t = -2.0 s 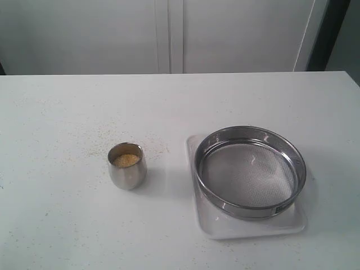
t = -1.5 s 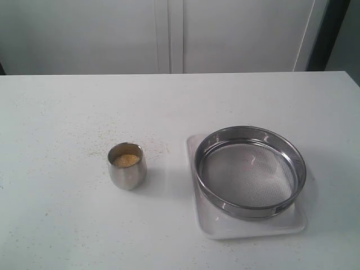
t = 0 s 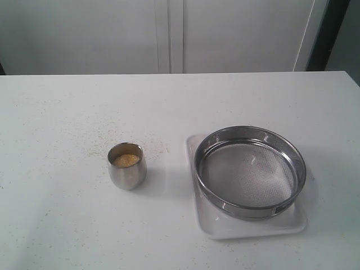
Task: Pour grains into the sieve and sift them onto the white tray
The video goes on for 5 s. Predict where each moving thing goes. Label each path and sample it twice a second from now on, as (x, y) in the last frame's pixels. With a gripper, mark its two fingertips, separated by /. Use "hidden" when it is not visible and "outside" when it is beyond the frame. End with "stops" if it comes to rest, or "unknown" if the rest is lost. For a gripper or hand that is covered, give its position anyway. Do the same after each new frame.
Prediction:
robot's left gripper: outside outside outside outside outside outside (20, 107)/(22, 108) (71, 152)/(73, 153) (80, 162)/(91, 178) (90, 156)/(111, 190) (106, 150)/(127, 183)

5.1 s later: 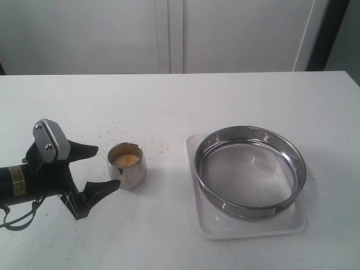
small steel cup: (127, 166) (127, 166) (127, 166) (126, 162) (127, 159) (128, 158) (128, 157) (129, 157) (122, 144) (117, 125) (132, 110)
yellow grains: (126, 161) (126, 161) (126, 161) (125, 157) (126, 155) (126, 154) (126, 153) (127, 152) (120, 140) (114, 121) (130, 107)
robot's left gripper: (106, 150)/(127, 183) (102, 143)/(127, 175) (120, 147)/(146, 178) (124, 146)/(150, 171) (137, 137)/(162, 162) (135, 141)/(160, 166) (137, 141)/(161, 164) (138, 143)/(159, 163) (132, 133)/(155, 151) (119, 113)/(145, 134) (145, 96)/(172, 123)

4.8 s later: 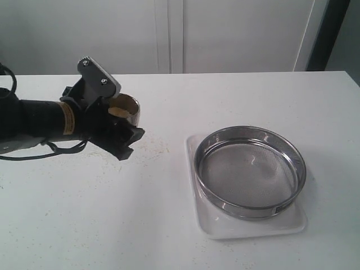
small steel cup: (121, 116) (148, 100) (168, 96) (187, 100) (198, 109) (208, 105) (215, 111) (222, 122) (223, 121) (229, 125) (219, 123)
yellow grains: (119, 114) (147, 96) (169, 93) (192, 98) hidden hidden hidden hidden (239, 175) (239, 178) (237, 178)
robot's left gripper: (131, 105)/(158, 130) (159, 82)/(187, 111) (178, 79)/(206, 106) (195, 83)/(219, 114) (209, 91)/(226, 128) (228, 92)/(235, 133) (233, 105)/(231, 145) (243, 109)/(235, 149) (248, 110)/(235, 148) (258, 115)/(243, 154) (246, 112)/(230, 149)

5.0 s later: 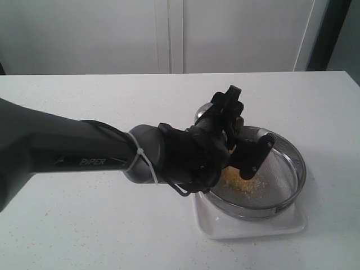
small steel cup: (219, 123) (208, 118) (223, 128) (225, 129) (214, 122) (208, 118) (208, 117) (219, 123) (215, 120) (212, 117) (213, 113)
robot's left gripper: (246, 112)/(230, 149) (234, 105)/(220, 141) (250, 118)/(235, 155) (255, 120)/(234, 155) (251, 116)/(225, 146) (244, 110)/(214, 136) (247, 109)/(214, 133) (260, 115)/(225, 139) (245, 102)/(211, 129) (249, 106)/(222, 138) (243, 98)/(230, 138)

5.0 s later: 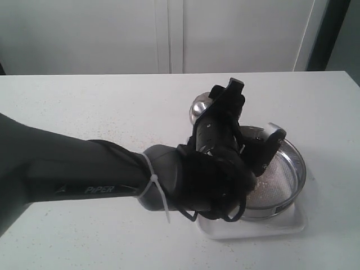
small steel cup: (213, 113) (210, 111) (207, 109) (190, 106) (165, 104) (141, 101) (119, 101) (119, 96) (123, 99) (131, 98) (139, 101)
robot's left gripper: (243, 98)/(230, 138) (234, 92)/(233, 137) (223, 85)/(243, 127) (189, 78)/(218, 108) (149, 83)/(180, 107) (133, 78)/(165, 100) (108, 79)/(143, 97) (110, 75)/(146, 87) (113, 79)/(148, 88) (124, 76)/(158, 83) (132, 87)/(163, 93)

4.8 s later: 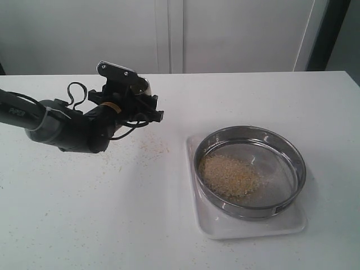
small steel cup: (137, 97) (141, 107) (143, 114) stops
robot's left gripper: (129, 78)/(161, 85) (135, 96)/(165, 102) (138, 98)/(167, 104) (136, 98)/(169, 105) (135, 92)/(170, 99) (135, 71)/(171, 78) (143, 62)/(162, 67) (150, 71)/(152, 71) (129, 108)/(131, 110) (100, 111)/(102, 112) (92, 113)/(94, 114)

